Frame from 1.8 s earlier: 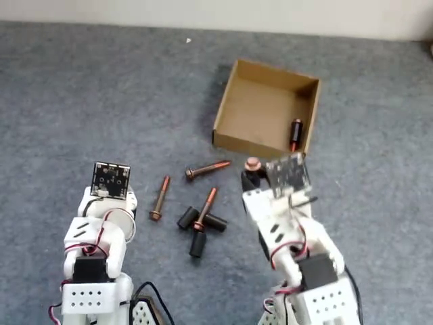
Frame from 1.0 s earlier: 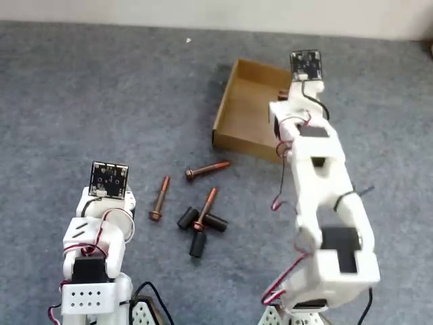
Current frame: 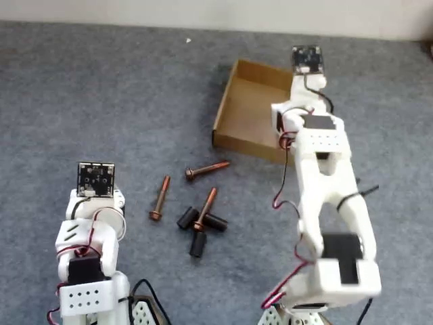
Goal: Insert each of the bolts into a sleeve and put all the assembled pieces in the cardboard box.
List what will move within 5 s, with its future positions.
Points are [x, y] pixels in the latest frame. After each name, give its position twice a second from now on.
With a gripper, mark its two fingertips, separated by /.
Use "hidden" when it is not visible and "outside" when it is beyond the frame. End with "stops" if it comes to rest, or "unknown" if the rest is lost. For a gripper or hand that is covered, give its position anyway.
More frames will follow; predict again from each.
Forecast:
black sleeve: [215, 222] hidden hidden hidden hidden hidden hidden [238, 191] [263, 178] [288, 173] [298, 173]
left gripper: [101, 188]/[110, 188] [100, 189]/[108, 189] [98, 189]/[107, 189] [97, 189]/[106, 189] [97, 189]/[106, 189] [97, 189]/[106, 189] [99, 184]/[108, 183] [101, 178]/[111, 177] [106, 169]/[115, 167] [124, 162]/[140, 161] [144, 163]/[162, 158]
right gripper: [279, 121]/[298, 121] [252, 162]/[269, 156] [225, 204]/[239, 191] [210, 229]/[221, 213] [211, 228]/[219, 215] [212, 228]/[218, 216] [222, 214]/[230, 202] [233, 200]/[242, 188] [256, 180]/[270, 176] [281, 172]/[296, 172] [291, 171]/[306, 172]

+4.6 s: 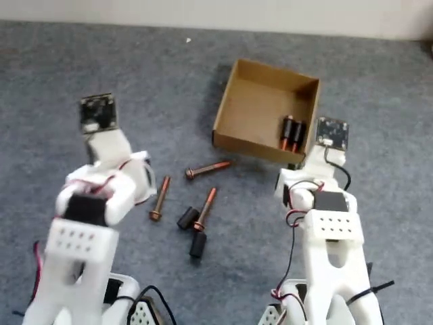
black sleeve: [293, 172] [299, 173] [306, 174] [310, 174] [310, 174] [310, 174] [310, 174] [311, 174] [284, 173] [240, 191] [237, 188]
copper bolt: [207, 169] [207, 164] [206, 158] [206, 154] [206, 154] [203, 156] [196, 159] [189, 158] [181, 150] [168, 146] [194, 154]
left gripper: [129, 161]/[146, 160] [147, 163]/[166, 157] [166, 165]/[185, 155] [180, 166]/[199, 152] [184, 164]/[203, 148] [185, 160]/[200, 148] [187, 155]/[195, 150] [180, 152]/[188, 147] [171, 140]/[181, 136] [158, 135]/[171, 133] [182, 143]/[196, 139]
right gripper: [286, 171]/[301, 171] [292, 171]/[308, 172] [299, 171]/[314, 172] [302, 171]/[318, 172] [302, 171]/[318, 172] [302, 171]/[318, 172] [302, 171]/[318, 172] [303, 171]/[319, 172] [274, 175]/[292, 176] [233, 196]/[248, 189] [229, 191]/[245, 184]

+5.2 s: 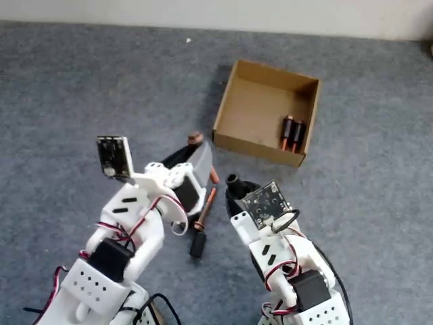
black sleeve: [236, 187] [235, 188] [233, 189] [232, 189] [232, 189] [233, 195] [233, 200] [232, 201] [237, 193] [244, 190] [266, 182]
copper bolt: [204, 157] [209, 158] [214, 159] [212, 158] [210, 159] [215, 163] [220, 169] [221, 171] [231, 183] [244, 191] [267, 184]
left gripper: [191, 146]/[206, 142] [197, 146]/[211, 142] [202, 146]/[217, 142] [199, 144]/[214, 140] [196, 146]/[211, 142] [202, 151]/[216, 147] [207, 156]/[222, 153] [208, 158]/[223, 155] [219, 171]/[235, 169] [221, 176]/[242, 178] [173, 170]/[187, 169]
right gripper: [228, 190]/[244, 182] [226, 191]/[242, 183] [224, 192]/[241, 184] [223, 192]/[240, 184] [223, 193]/[239, 184] [223, 195]/[239, 186] [223, 198]/[239, 188] [223, 199]/[239, 189] [227, 191]/[243, 182] [235, 188]/[250, 181] [256, 180]/[272, 174]

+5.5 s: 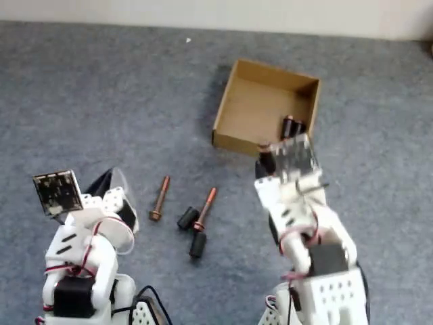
black sleeve: [267, 162] [273, 110] hidden hidden hidden [281, 111] stops
copper bolt: [268, 165] [273, 114] [276, 116] [278, 117] hidden [278, 117] stops
left gripper: [110, 169]/[118, 168] [102, 181]/[108, 181] [102, 181]/[108, 181] [92, 183]/[99, 183] [68, 187]/[76, 186] [68, 187]/[76, 186] [68, 187]/[76, 186] [68, 187]/[76, 186] [68, 187]/[76, 186] [68, 186]/[76, 184] [95, 188]/[104, 187]
right gripper: [258, 162]/[275, 158] [266, 112]/[281, 108] [271, 110]/[287, 110] [267, 115]/[283, 116] [248, 133]/[267, 129] [209, 177]/[229, 180] [199, 215]/[221, 218] [193, 232]/[214, 235] [187, 242]/[204, 245] [206, 223]/[221, 227] [238, 199]/[252, 204]

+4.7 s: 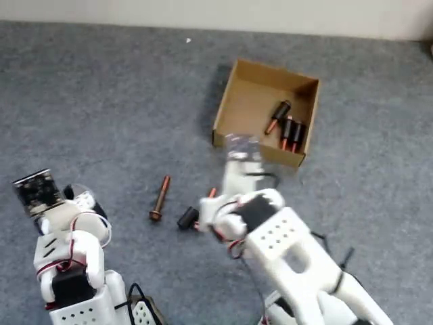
copper bolt: [160, 199] [160, 199] [160, 199] hidden [157, 196] [147, 180] [134, 186] stops
left gripper: [68, 186]/[76, 183] [112, 190]/[122, 189] [139, 196]/[156, 200] [148, 202]/[166, 207] [152, 198]/[161, 200] [143, 185]/[153, 181] [133, 190]/[141, 182] [108, 167]/[127, 167] [119, 166]/[126, 188] [129, 175]/[131, 205] [140, 178]/[139, 200]
right gripper: [215, 214]/[230, 218] [253, 189]/[267, 194] [262, 181]/[275, 190] [263, 183]/[276, 192] stops

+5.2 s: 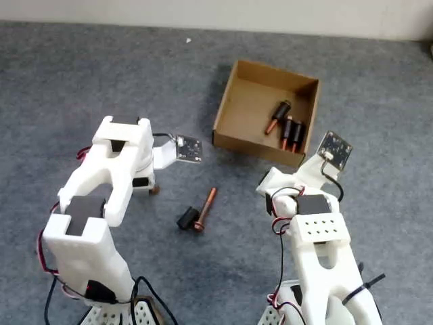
black sleeve: hidden hidden hidden [244, 187] [229, 185] [225, 184] [224, 184] [224, 185] [225, 185] [227, 184] [238, 183]
copper bolt: [135, 187] [137, 175] hidden hidden [194, 144] [213, 152] [211, 152] [210, 153] [214, 162] [221, 178] [237, 183]
left gripper: [142, 183]/[141, 194] [140, 170]/[141, 179] [146, 154]/[154, 160] [157, 135]/[171, 137] [189, 135]/[205, 135] [210, 143]/[225, 143] [207, 143]/[223, 143] [206, 144]/[221, 143] [209, 152]/[225, 153] [208, 168]/[227, 170] [181, 169]/[212, 177]
right gripper: [266, 182]/[278, 191] [267, 177]/[279, 186] [253, 182]/[268, 185] [235, 185]/[251, 182] [220, 182]/[235, 176] [217, 181]/[231, 173] [216, 181]/[231, 174] [216, 182]/[230, 174] [216, 182]/[231, 175] [219, 182]/[235, 174] [229, 182]/[248, 172]

